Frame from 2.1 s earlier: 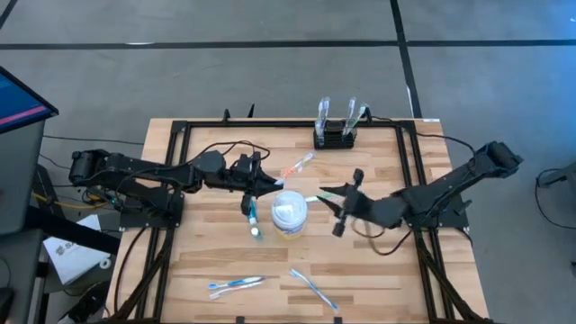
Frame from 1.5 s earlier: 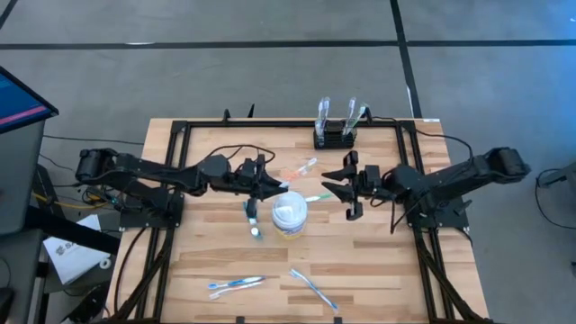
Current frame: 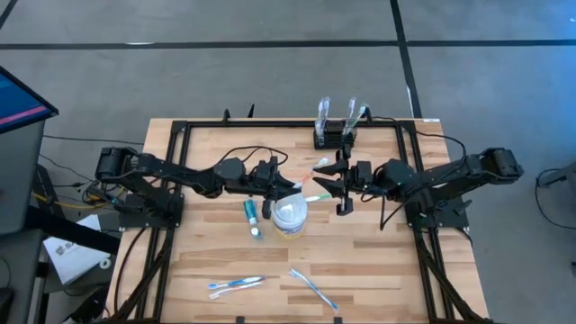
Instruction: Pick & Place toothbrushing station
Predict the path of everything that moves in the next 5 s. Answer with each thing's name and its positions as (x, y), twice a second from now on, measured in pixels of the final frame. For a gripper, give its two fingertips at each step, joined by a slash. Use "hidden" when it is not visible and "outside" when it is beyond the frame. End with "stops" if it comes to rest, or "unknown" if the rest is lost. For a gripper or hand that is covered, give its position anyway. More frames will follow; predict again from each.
orange toothbrush in clear wrapper: (311, 174) (312, 173) (314, 172) (314, 170) (312, 167) (311, 166) (311, 167) (311, 167) (310, 166) (309, 166) (320, 147)
robot's left gripper: (301, 190)/(301, 191) (301, 190)/(301, 191) (301, 187)/(300, 191) (298, 180)/(298, 181) (297, 175)/(297, 176) (294, 179)/(294, 181) (294, 180)/(294, 181) (294, 180)/(294, 181) (294, 178)/(294, 181) (294, 170)/(294, 179) (294, 170)/(294, 180)
robot's right gripper: (313, 176)/(313, 169) (314, 167)/(314, 167) (314, 168)/(314, 168) (310, 183)/(310, 183) (308, 177)/(308, 176) (313, 177)/(314, 162) (319, 171)/(319, 154) (314, 166)/(315, 155) (314, 162)/(314, 162) (314, 158)/(314, 158) (325, 137)/(325, 137)

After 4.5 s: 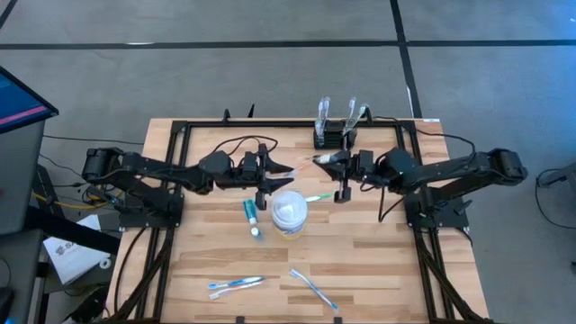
orange toothbrush in clear wrapper: (309, 166) (320, 147) (333, 130) (346, 121) (351, 121) (350, 123) stops
robot's right gripper: (314, 158)/(314, 158) (325, 137)/(325, 137) (335, 121)/(335, 121) (349, 112)/(349, 112) (358, 107)/(358, 107) (353, 111)/(353, 111) (352, 116)/(352, 116) (352, 119)/(353, 119) (350, 122)/(354, 120) (353, 119)/(363, 114) (353, 125)/(361, 120)

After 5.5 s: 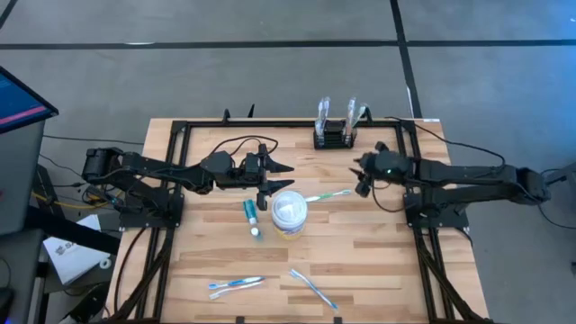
robot's right gripper: (349, 168)/(353, 161) (351, 186)/(354, 178) (353, 196)/(356, 187) (354, 197)/(357, 188) (353, 200)/(356, 191) (351, 203)/(353, 195) (350, 203)/(352, 196) (350, 204)/(352, 197) (350, 205)/(352, 199) (346, 199)/(347, 196) (349, 196)/(349, 196)

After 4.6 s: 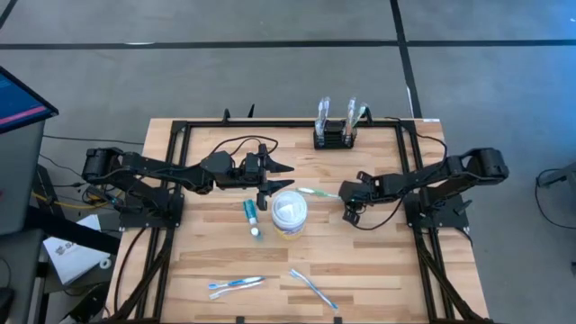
green toothbrush in clear wrapper: (321, 193) (322, 189) (326, 180) (334, 163) (343, 146) (348, 140) (353, 134) hidden hidden hidden hidden
robot's right gripper: (347, 199)/(347, 198) (349, 192)/(349, 192) (351, 176)/(351, 176) (366, 153)/(366, 153) (378, 136)/(378, 136) (388, 125)/(388, 125) (395, 117)/(395, 117) (391, 113)/(391, 113) (385, 105)/(385, 105) (384, 104)/(384, 104) (381, 106)/(381, 106)

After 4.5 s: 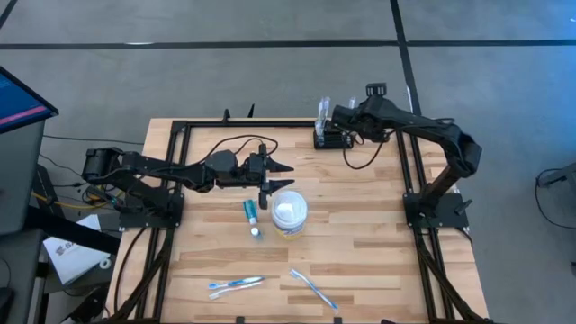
robot's left gripper: (294, 171)/(294, 181) (294, 171)/(294, 181) (294, 171)/(294, 182) (294, 171)/(294, 182) (294, 171)/(294, 182) (294, 171)/(294, 182) (293, 173)/(294, 183) (285, 176)/(285, 186) (264, 194)/(262, 204) (256, 215)/(254, 224) (250, 221)/(248, 231)
robot's right gripper: (384, 104)/(384, 104) (381, 106)/(381, 106) (373, 109)/(373, 109) (370, 111)/(370, 111) (364, 118)/(364, 118) (361, 120)/(360, 112) (342, 119)/(345, 110) (333, 130)/(335, 122) (325, 136)/(326, 128) (319, 148)/(321, 140) (318, 161)/(321, 153)

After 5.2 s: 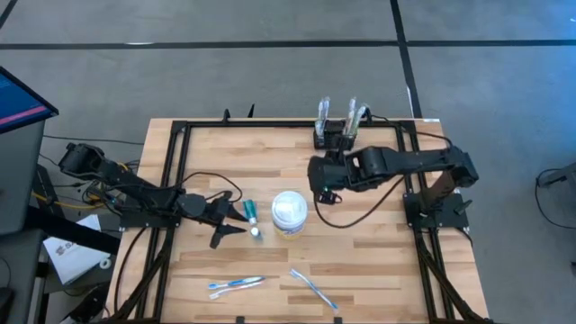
robot's left gripper: (248, 222)/(246, 231) (245, 221)/(243, 231) (249, 224)/(248, 236) (257, 227)/(255, 239) (259, 231)/(257, 240) (258, 236)/(258, 238) (259, 236)/(258, 239) (253, 235)/(253, 238) (257, 234)/(257, 237) (266, 225)/(266, 228) (267, 223)/(267, 226)
robot's right gripper: (318, 168)/(321, 160) (322, 173)/(325, 165) (322, 173)/(325, 165) (322, 173)/(325, 165) (322, 173)/(325, 166) (322, 175)/(325, 167) (321, 175)/(324, 167) (302, 192)/(305, 183) (290, 209)/(292, 201) (280, 225)/(280, 216) (271, 227)/(271, 217)

